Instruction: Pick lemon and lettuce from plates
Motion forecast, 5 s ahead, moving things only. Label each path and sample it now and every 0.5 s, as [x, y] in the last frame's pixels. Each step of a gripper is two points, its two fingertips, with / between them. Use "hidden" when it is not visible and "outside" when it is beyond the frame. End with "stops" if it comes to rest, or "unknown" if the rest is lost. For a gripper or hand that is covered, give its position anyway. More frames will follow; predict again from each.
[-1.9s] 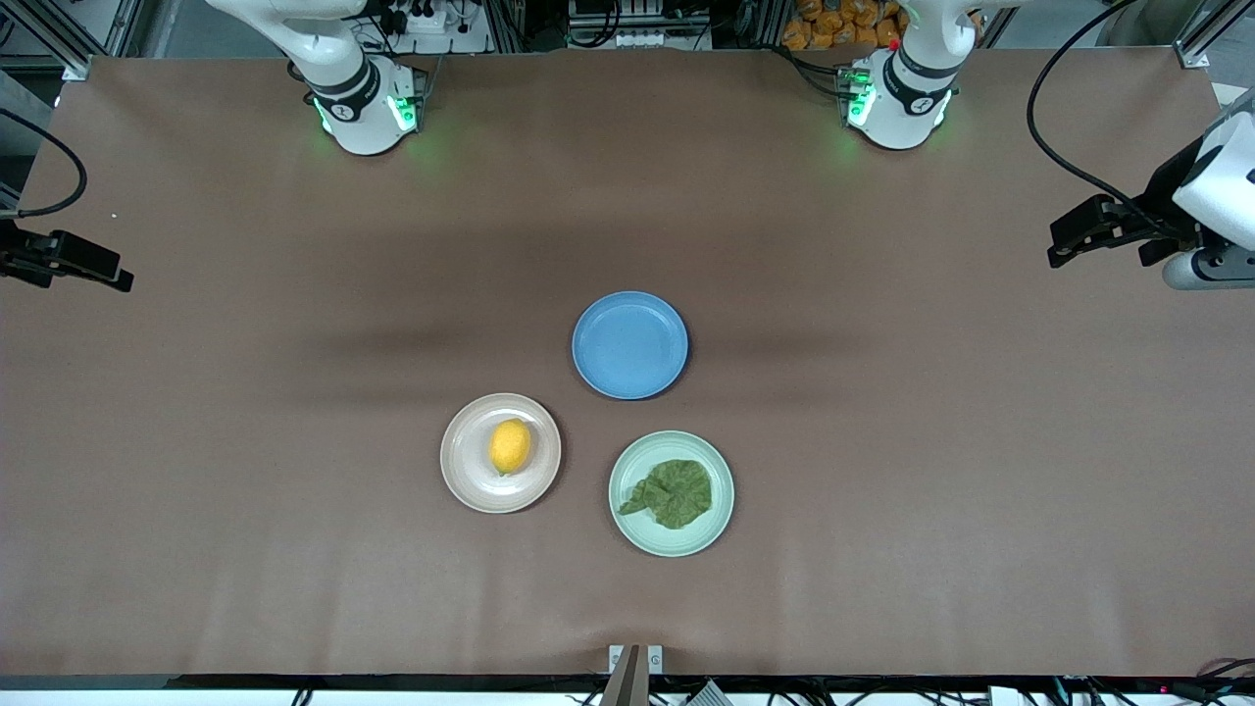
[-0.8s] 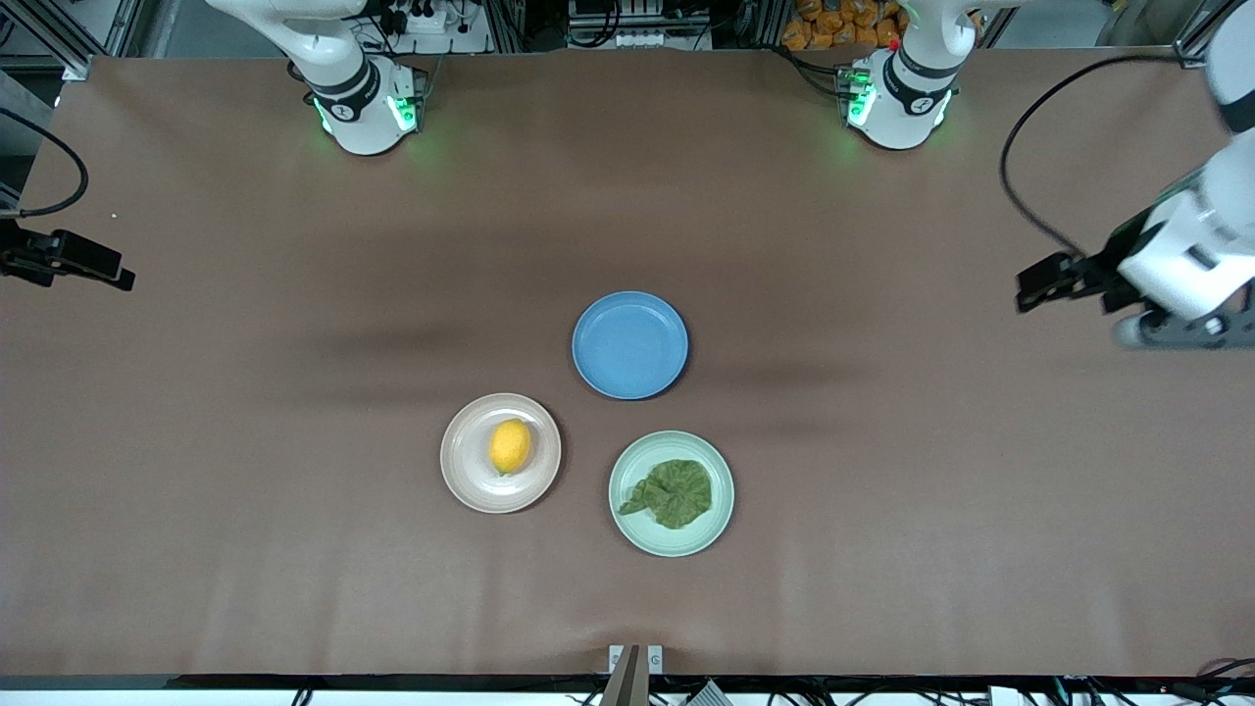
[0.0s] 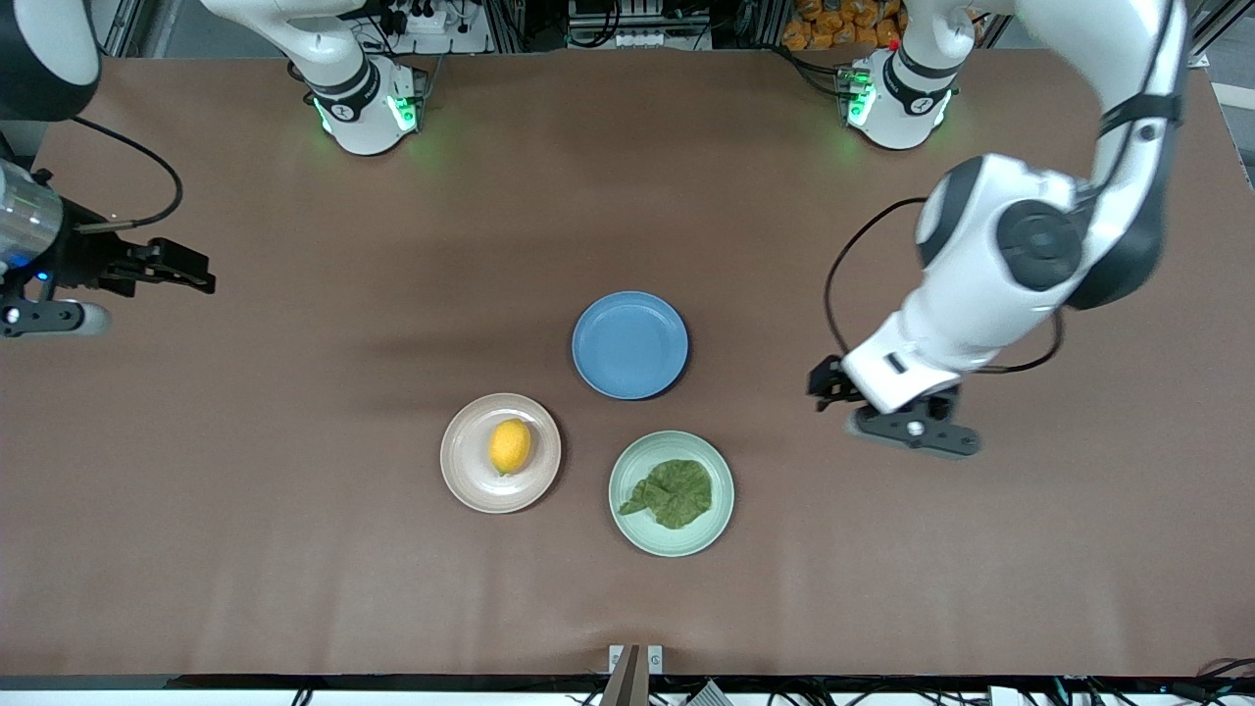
robot's left gripper: [823, 407]/[892, 422] [761, 442]/[825, 460] [706, 464]/[762, 492] [678, 470]/[727, 500] [650, 469]/[697, 501] [640, 476]/[684, 507] [640, 482]/[682, 512] [638, 483]/[679, 512] [641, 487]/[676, 511] [642, 488]/[674, 510] [648, 494]/[666, 507]
robot's right gripper: [137, 289]/[211, 286] [150, 295]/[222, 291] [159, 299]/[230, 294] [185, 316]/[253, 309] [213, 336]/[279, 327] [252, 354]/[317, 343] [313, 388]/[375, 384] [345, 401]/[404, 403] [411, 419]/[462, 432] [452, 425]/[499, 444] [471, 427]/[516, 448]

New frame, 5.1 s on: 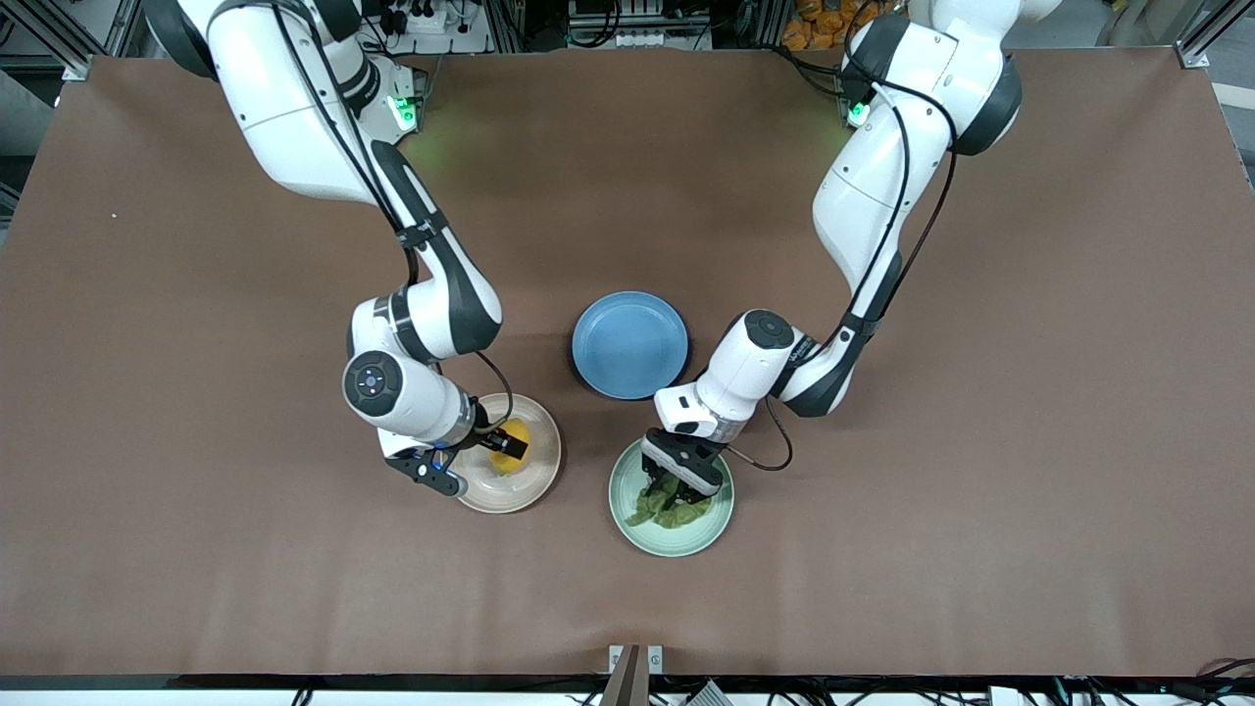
yellow lemon: [510, 445] [502, 445] [502, 447] [502, 448] [488, 447] [460, 443] [432, 439] [386, 428] [325, 413] [283, 400] [259, 390]
green lettuce leaf: [671, 498] [672, 504] [691, 502] [710, 499] [752, 486] [816, 463] [880, 440] [905, 428] stops
robot's left gripper: [649, 495]/[665, 507] [657, 510]/[663, 513] [660, 513]/[662, 514] [685, 509]/[687, 510] [765, 495]/[767, 496] [831, 460]/[833, 461] [899, 451]/[901, 451] [903, 445]/[926, 447] [912, 451]/[972, 455] [957, 438]/[1028, 440] [988, 417]/[1067, 417]
robot's right gripper: [473, 427]/[518, 448] [482, 427]/[526, 448] [490, 429]/[533, 450] [495, 431]/[532, 447] [501, 434]/[528, 446] [489, 437]/[517, 448] [442, 433]/[473, 440] [372, 416]/[405, 420] [316, 403]/[350, 404] [272, 385]/[306, 385] [260, 381]/[294, 381]

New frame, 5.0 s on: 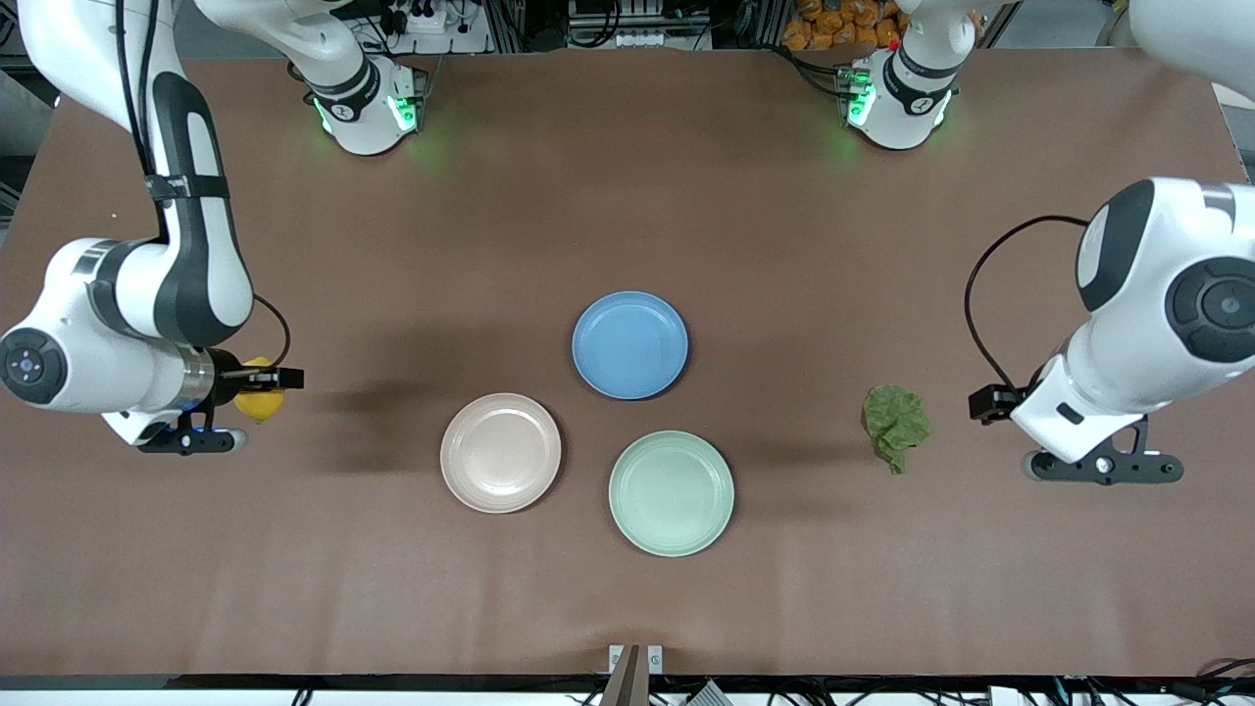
yellow lemon: [259, 390] [262, 384] [270, 379] [279, 375] [282, 374] [285, 373] [289, 372] [294, 371] stops
robot's left gripper: [987, 420]/[1066, 420] [1007, 389]/[1086, 385] [1010, 361]/[1090, 359] [1008, 346]/[1083, 345] [1020, 327]/[1099, 327] [1088, 307]/[1167, 313] [1067, 298]/[1147, 302] [1070, 282]/[1150, 282] [1097, 258]/[1182, 257] [1078, 271]/[1161, 272] [1079, 278]/[1160, 272]
robot's right gripper: [259, 381]/[293, 381] [262, 375]/[294, 374] [269, 375]/[300, 374] [276, 372]/[306, 371] [278, 370]/[309, 369] [280, 368]/[311, 367] [271, 370]/[320, 369] [270, 372]/[320, 371] [260, 377]/[310, 375] [245, 384]/[299, 383] [224, 391]/[286, 389]

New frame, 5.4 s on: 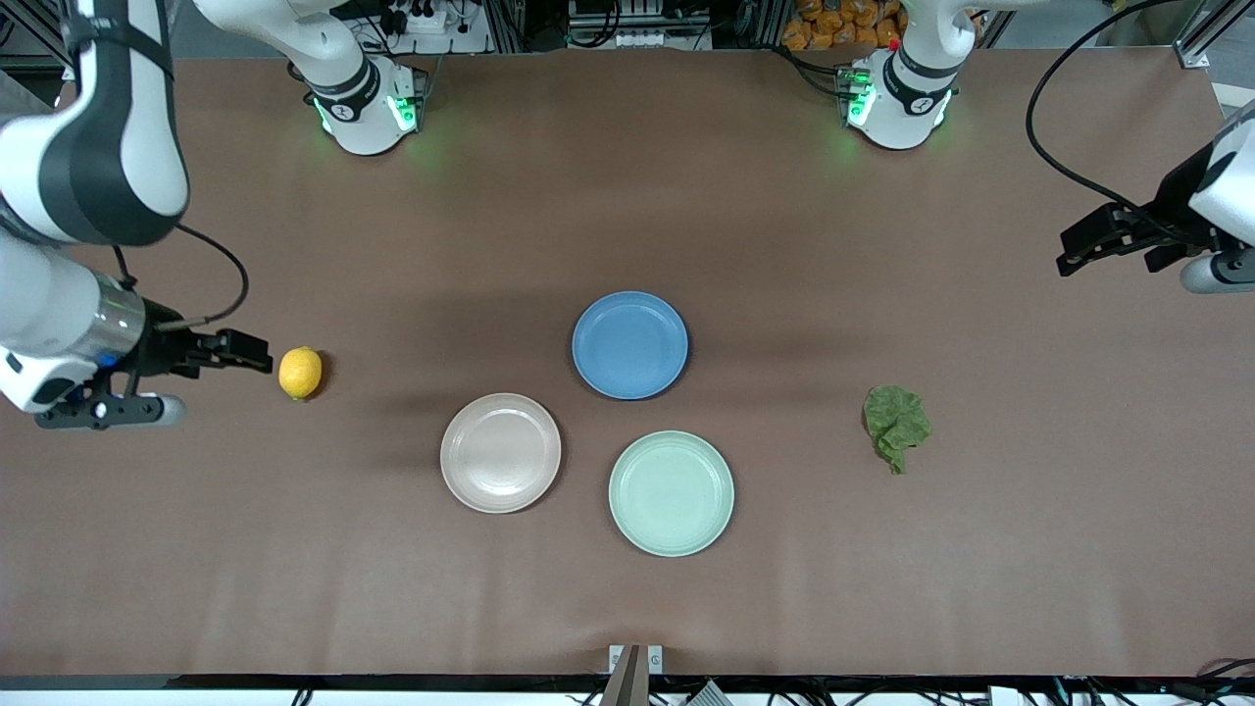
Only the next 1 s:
robot's right gripper: [202, 372]/[268, 367] [183, 350]/[252, 344] [114, 309]/[186, 305]

